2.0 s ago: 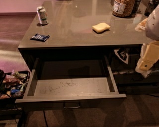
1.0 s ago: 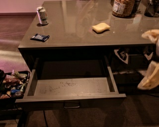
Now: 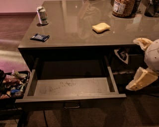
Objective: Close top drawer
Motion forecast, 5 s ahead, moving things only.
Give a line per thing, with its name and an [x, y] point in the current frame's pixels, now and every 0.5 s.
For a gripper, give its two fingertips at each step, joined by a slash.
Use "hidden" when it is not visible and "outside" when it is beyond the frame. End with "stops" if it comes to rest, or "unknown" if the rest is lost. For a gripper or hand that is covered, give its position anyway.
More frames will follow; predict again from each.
robot gripper: [134, 41]/[127, 88] [131, 66]/[131, 117] [130, 75]/[131, 126] [129, 79]/[130, 126] [123, 85]/[123, 126] [116, 88]/[114, 126] [111, 89]/[107, 126] [108, 96]/[105, 123] [105, 107]/[104, 112] [102, 108]/[101, 112] [99, 110]/[98, 113]

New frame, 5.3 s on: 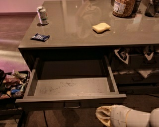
grey drawer with metal handle: [71, 83] [71, 83] [71, 83] [71, 83] [71, 83] [71, 82] [71, 80] [71, 77] [71, 75] [71, 72] [71, 70]
robot gripper: [97, 110]/[96, 113] [92, 107]/[91, 110] [90, 106]/[90, 109] [89, 107]/[89, 110] [89, 107]/[89, 110] [90, 105]/[89, 107] [89, 102]/[88, 104] [89, 98]/[88, 100] [89, 94]/[88, 97] [89, 91]/[88, 94] [88, 89]/[87, 92]

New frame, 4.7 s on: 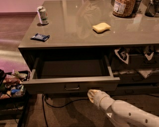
grey drawer with metal handle: [72, 71] [71, 69] [71, 66] [71, 64] [71, 62] [71, 61] [71, 59] [71, 58] stops
robot gripper: [89, 91]/[88, 94] [87, 88]/[87, 91] [86, 86]/[86, 88] [86, 82]/[85, 84] [85, 78]/[85, 80] [85, 75]/[85, 77] [86, 71]/[86, 73] [88, 69]/[87, 71] [89, 65]/[88, 67] [89, 65]/[88, 68] [91, 68]/[91, 71]

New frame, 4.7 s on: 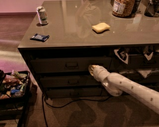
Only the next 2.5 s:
robot gripper: [89, 66]/[89, 68] [92, 70]/[92, 72] [96, 75]/[95, 77] [99, 82]/[98, 83] [102, 90]/[101, 91] [105, 91]/[104, 93]

